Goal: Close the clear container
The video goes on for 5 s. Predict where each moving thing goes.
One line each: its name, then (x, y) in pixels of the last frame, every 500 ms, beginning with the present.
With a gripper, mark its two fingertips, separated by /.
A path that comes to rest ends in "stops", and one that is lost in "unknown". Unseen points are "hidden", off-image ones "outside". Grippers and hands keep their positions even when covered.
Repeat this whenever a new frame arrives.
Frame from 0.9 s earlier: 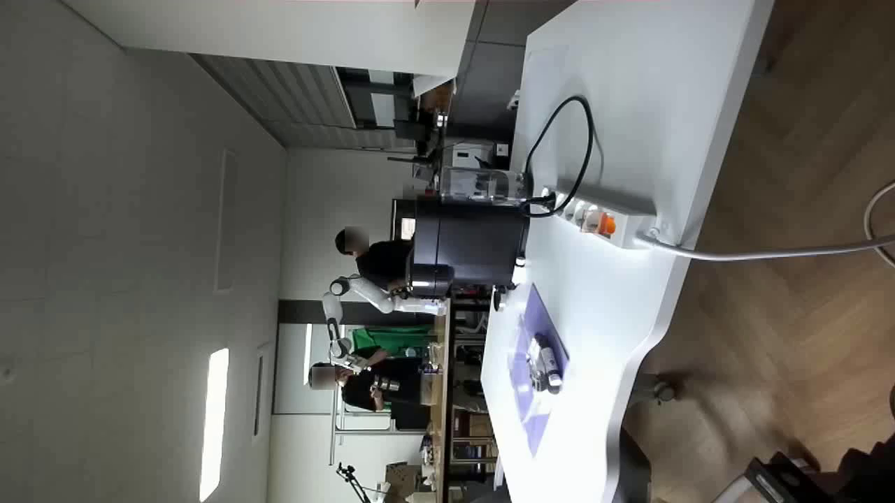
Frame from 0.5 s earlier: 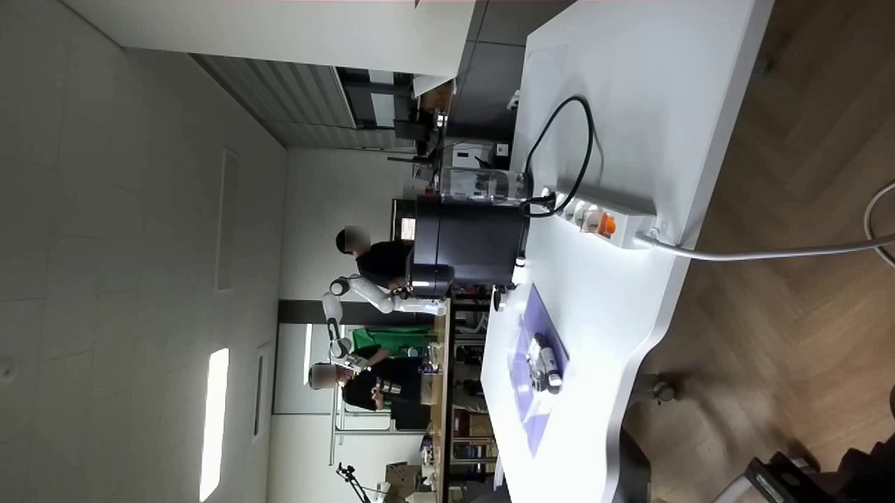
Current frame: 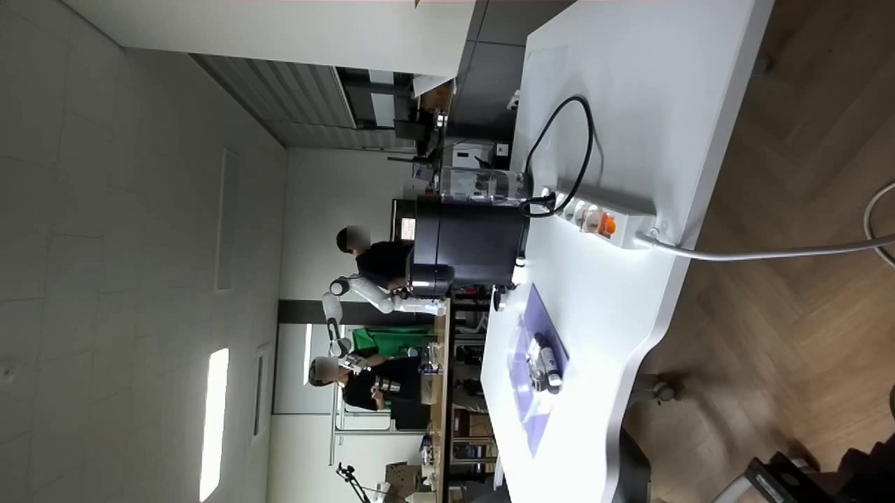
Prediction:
gripper: outside (427, 459)/outside (471, 414)/(487, 462) (479, 410)/(494, 457) (481, 409)/(498, 456) (514, 412)/(538, 456) (519, 407)/(547, 438) (502, 407)/(530, 431) (505, 420)/(534, 442) (506, 426)/(537, 444) (497, 432)/(531, 443)

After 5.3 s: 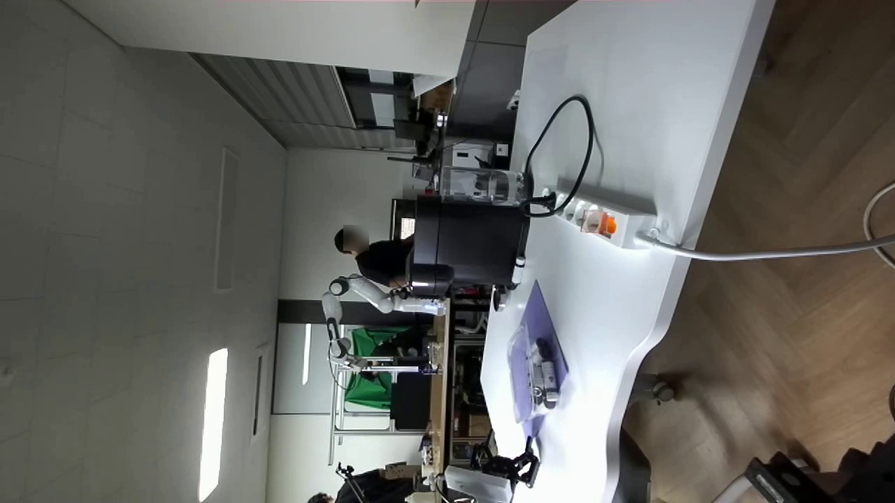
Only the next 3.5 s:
clear plastic container: (526, 377) (526, 377) (523, 377) (512, 380) (507, 379) (513, 377) (521, 376) (530, 375)
gripper: (494, 433)/(527, 439) (483, 429)/(517, 430) (475, 418)/(508, 417) (452, 412)/(485, 409) (424, 391)/(458, 392) (414, 331)/(449, 345) (414, 312)/(443, 346) (416, 355)/(430, 401)

